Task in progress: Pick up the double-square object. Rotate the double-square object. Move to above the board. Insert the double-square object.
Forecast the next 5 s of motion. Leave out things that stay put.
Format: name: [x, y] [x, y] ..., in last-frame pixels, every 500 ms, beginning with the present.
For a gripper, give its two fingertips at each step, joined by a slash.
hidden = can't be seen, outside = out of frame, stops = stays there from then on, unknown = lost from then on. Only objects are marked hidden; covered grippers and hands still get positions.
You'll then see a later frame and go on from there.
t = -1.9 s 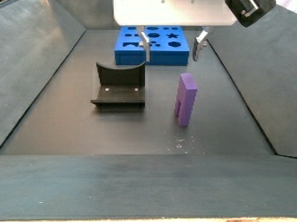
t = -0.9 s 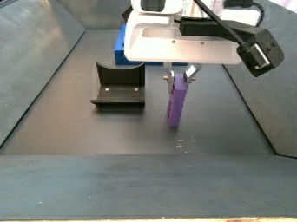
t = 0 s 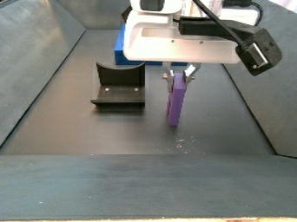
purple double-square peg: [177, 98] [182, 83] [193, 57] [204, 29] [208, 16] [208, 15] [208, 14] [207, 14] [207, 16] [208, 18] [207, 23]
gripper: [167, 90]/[185, 90] [168, 80]/[186, 80] [185, 46]/[203, 46] [197, 11]/[216, 12] outside outside outside outside outside outside [206, 14]/[212, 19]

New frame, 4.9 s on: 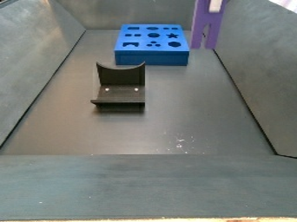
purple double-square peg: [208, 19] [203, 39] [198, 59] [195, 71] [194, 74] stops
gripper: [207, 8]/[213, 13] [202, 32]/[207, 39] [198, 51]/[202, 58] [195, 63]/[198, 71] [193, 54]/[201, 71] [197, 36]/[207, 51] [192, 36]/[214, 51] [188, 37]/[218, 50] [185, 39]/[221, 48] [184, 41]/[221, 46] [184, 44]/[220, 46]

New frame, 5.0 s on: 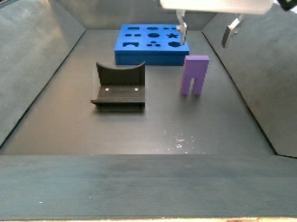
purple double-square peg: [194, 74] [194, 74] [197, 74] [206, 65] [223, 47] [241, 28] [262, 6] hidden hidden hidden hidden
gripper: [184, 44]/[220, 46] [182, 59]/[216, 61] [186, 72]/[206, 73] [198, 62]/[213, 64] [213, 45]/[230, 48] [233, 21]/[252, 26] outside outside outside outside outside

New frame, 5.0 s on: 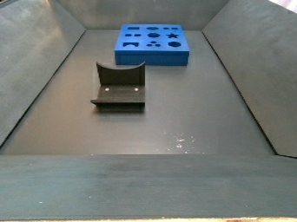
purple double-square peg: hidden hidden hidden hidden hidden [139, 0] [137, 3] [135, 8] [135, 14] [135, 18] [134, 19]
gripper: outside outside outside outside outside outside outside [129, 5]/[140, 6] [129, 12]/[140, 13] [130, 16]/[141, 17] [128, 15]/[139, 16]

